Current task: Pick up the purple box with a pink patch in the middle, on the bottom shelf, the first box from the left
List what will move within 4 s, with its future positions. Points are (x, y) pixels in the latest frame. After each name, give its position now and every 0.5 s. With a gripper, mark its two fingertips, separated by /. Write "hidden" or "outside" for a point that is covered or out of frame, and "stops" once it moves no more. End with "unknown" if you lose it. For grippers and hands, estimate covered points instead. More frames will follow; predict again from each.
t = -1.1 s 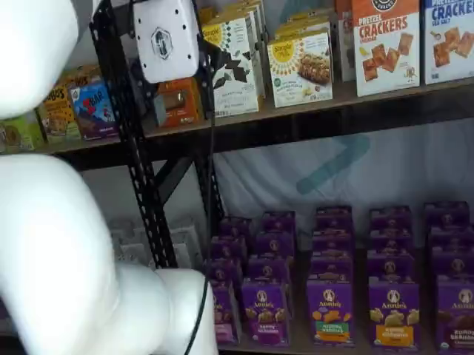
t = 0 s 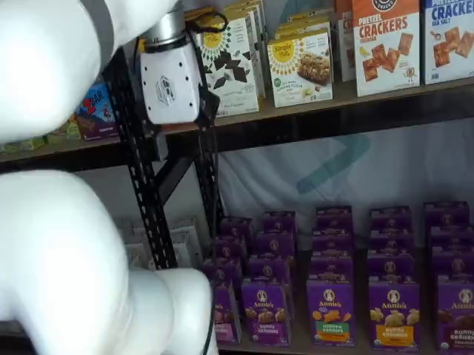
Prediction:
gripper: (165, 155)/(205, 154) (170, 187)/(207, 187) (172, 222)/(208, 225) (181, 252)/(214, 255) (193, 276)/(225, 277) (200, 301)/(231, 302) (200, 315)/(230, 316) (200, 308)/(228, 311) (203, 298)/(229, 300)

